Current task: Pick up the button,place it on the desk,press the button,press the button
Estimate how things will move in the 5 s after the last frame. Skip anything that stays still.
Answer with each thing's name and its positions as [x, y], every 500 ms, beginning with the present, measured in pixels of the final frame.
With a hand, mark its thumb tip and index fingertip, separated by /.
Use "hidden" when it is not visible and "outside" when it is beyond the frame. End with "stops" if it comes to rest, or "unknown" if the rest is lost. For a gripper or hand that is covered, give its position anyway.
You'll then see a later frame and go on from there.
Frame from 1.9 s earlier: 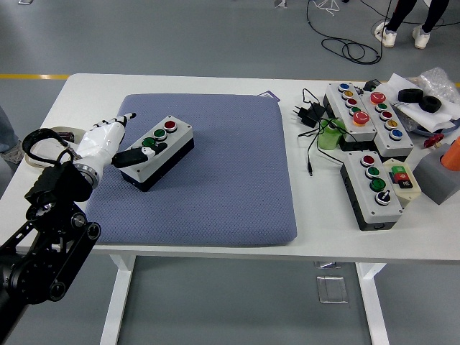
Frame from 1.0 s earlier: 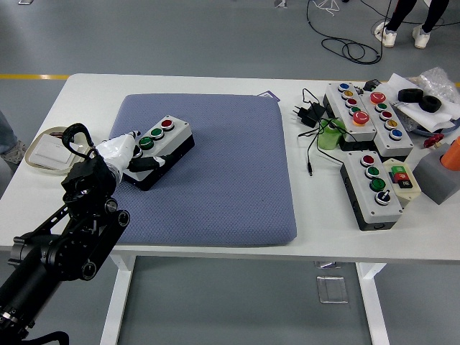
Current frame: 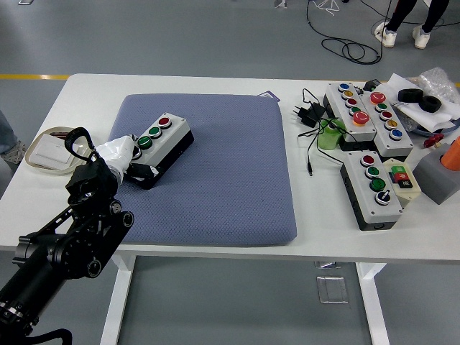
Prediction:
grey push-button box: [156, 150] [159, 141] [184, 130] [206, 158] [208, 176] [199, 176] [191, 178] stops
white and black robot hand: [159, 172]/[139, 137] [160, 164]/[139, 129] [176, 155]/[168, 111] [189, 177]/[204, 134] [188, 191]/[210, 151] [181, 193]/[197, 152] [175, 195]/[189, 154] [173, 197]/[187, 156] [182, 191]/[194, 144] [188, 172]/[197, 118] [198, 129]/[207, 69]

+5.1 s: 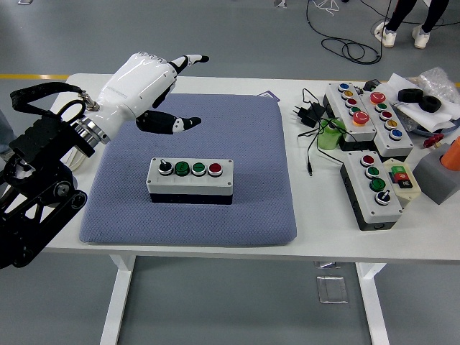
white and black robot hand: [200, 120]/[208, 59] [184, 174]/[204, 142] [178, 173]/[201, 157] [180, 174]/[200, 162] [180, 176]/[197, 167] [182, 175]/[198, 165] [190, 162]/[208, 151] [198, 173]/[216, 163] [198, 177]/[214, 168] [204, 180]/[217, 169] [201, 178]/[216, 167]

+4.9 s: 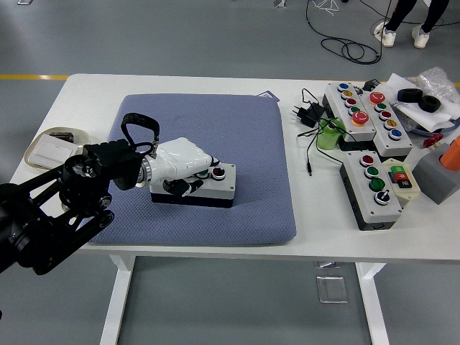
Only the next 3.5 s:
white and black robot hand: [202, 182]/[217, 170] [196, 161]/[214, 152] [190, 122]/[199, 89] [160, 64]/[158, 40] [116, 52]/[114, 43] [83, 66]/[94, 68] [75, 70]/[88, 74] [73, 72]/[86, 76]

